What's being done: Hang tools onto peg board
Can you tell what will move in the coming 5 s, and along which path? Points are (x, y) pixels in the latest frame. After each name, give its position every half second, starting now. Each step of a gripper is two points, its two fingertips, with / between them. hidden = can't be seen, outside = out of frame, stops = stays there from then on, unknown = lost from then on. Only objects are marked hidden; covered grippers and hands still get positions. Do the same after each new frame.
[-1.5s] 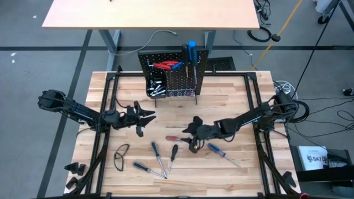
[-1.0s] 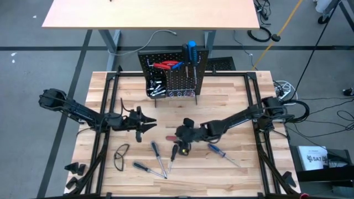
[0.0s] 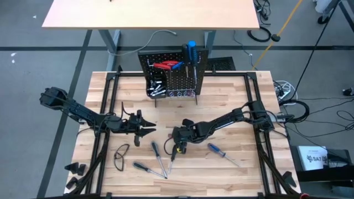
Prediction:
red-handled screwdriver: (178, 139) (181, 130) (184, 121) (184, 115) (179, 114) (180, 126) (180, 136) (181, 140) (181, 142) (181, 138) (184, 110)
robot's left gripper: (156, 126)/(156, 130) (156, 125)/(156, 130) (156, 125)/(156, 130) (156, 125)/(156, 129) (158, 129)/(158, 133) (167, 137)/(166, 142) (175, 137)/(175, 146) (183, 138)/(183, 147) (183, 139)/(183, 147) (182, 135)/(183, 139) (188, 106)/(190, 110)
robot's right gripper: (179, 139)/(180, 135) (177, 139)/(177, 136) (179, 126)/(181, 124) (179, 117)/(180, 114) (177, 113)/(177, 110) (176, 128)/(176, 125) (178, 141)/(177, 138) (178, 142)/(177, 139) (179, 144)/(178, 140) (183, 140)/(182, 131) (208, 129)/(209, 120)

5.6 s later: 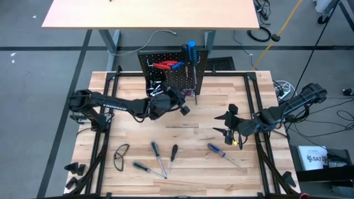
robot's left gripper: (186, 87)/(189, 90) (186, 85)/(188, 88) (186, 85)/(189, 88) (185, 85)/(188, 87) (184, 84)/(187, 87) (185, 84)/(187, 87) (186, 84)/(188, 87) (187, 83)/(190, 86) (180, 86)/(184, 88) (178, 96)/(182, 97) (177, 88)/(181, 89)

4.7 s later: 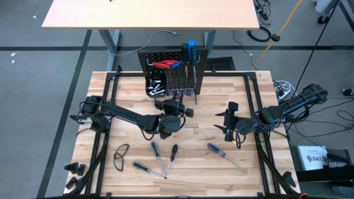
red-handled screwdriver: (178, 96) (178, 92) (179, 91) (183, 89) (183, 89) (183, 88) hidden hidden hidden (185, 91) (185, 91)
robot's left gripper: (178, 93)/(182, 94) (178, 87)/(181, 87) (179, 86)/(183, 86) (182, 82)/(186, 83) (182, 83)/(186, 83) (183, 83)/(186, 84) (183, 83)/(186, 84) (184, 83)/(189, 85) (184, 83)/(191, 86) (185, 90)/(192, 94) (195, 122)/(198, 131)
robot's right gripper: (214, 124)/(216, 116) (219, 123)/(220, 114) (221, 122)/(222, 113) (221, 122)/(222, 113) (221, 122)/(222, 113) (222, 122)/(222, 113) (222, 122)/(223, 113) (222, 122)/(223, 113) (222, 122)/(223, 113) (221, 131)/(221, 122) (219, 146)/(220, 138)

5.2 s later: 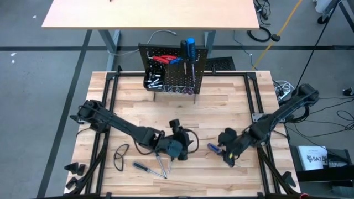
blue-handled screwdriver: (222, 154) (222, 154) (222, 154) (222, 154) (219, 155) (203, 158) (192, 154) (190, 153) (189, 152) (188, 151) (182, 141)
robot's left gripper: (191, 130)/(193, 139) (177, 142)/(178, 151) (162, 145)/(163, 154) (167, 148)/(168, 157) (172, 153)/(172, 162) (177, 157)/(177, 166) (181, 152)/(181, 161) (187, 147)/(187, 158) (187, 146)/(188, 156) (188, 148)/(188, 153) (186, 142)/(187, 147)
robot's right gripper: (218, 154)/(218, 147) (218, 159)/(220, 153) (218, 159)/(221, 152) (220, 157)/(223, 152) (220, 157)/(222, 153) (203, 162)/(203, 156) (191, 157)/(191, 152) (189, 156)/(190, 151) (189, 155)/(190, 149) (188, 154)/(189, 148) (192, 150)/(196, 134)

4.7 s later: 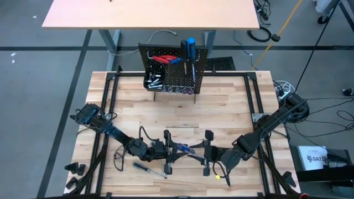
blue-handled screwdriver: (188, 150) (177, 135) (176, 109) (178, 94) (178, 91) stops
robot's left gripper: (187, 147)/(188, 152) (179, 134)/(181, 139) (177, 103)/(181, 106) (177, 88)/(181, 91) (176, 88)/(180, 89) (176, 85)/(181, 87) (176, 84)/(181, 86) (175, 84)/(180, 85) (175, 85)/(179, 86) (176, 84)/(183, 87) (177, 87)/(185, 91)
robot's right gripper: (188, 154)/(189, 147) (204, 139)/(211, 123) (218, 119)/(229, 108) (223, 110)/(233, 98) (224, 107)/(235, 95) stops

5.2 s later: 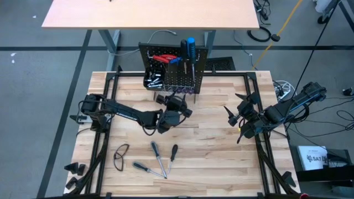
green and black screwdriver: (158, 158) (158, 158) (158, 158) (158, 158) (158, 158) (158, 157) (158, 153) (164, 135) (171, 116) (180, 118) (180, 118)
robot's left gripper: (177, 91)/(184, 95) (178, 123)/(183, 130) (160, 146)/(167, 149) (154, 155)/(162, 156) (156, 152)/(163, 153) (154, 143)/(161, 145) (156, 141)/(160, 143) (168, 127)/(172, 128) (170, 110)/(174, 112) (183, 115)/(185, 119) (189, 124)/(191, 130)
robot's right gripper: (225, 106)/(235, 94) (222, 111)/(232, 99) (214, 126)/(222, 114) (210, 132)/(217, 120) (210, 132)/(217, 120) (210, 132)/(217, 119) (210, 132)/(217, 119) (210, 132)/(217, 119) (212, 129)/(219, 116) (216, 133)/(220, 119) (216, 154)/(209, 140)

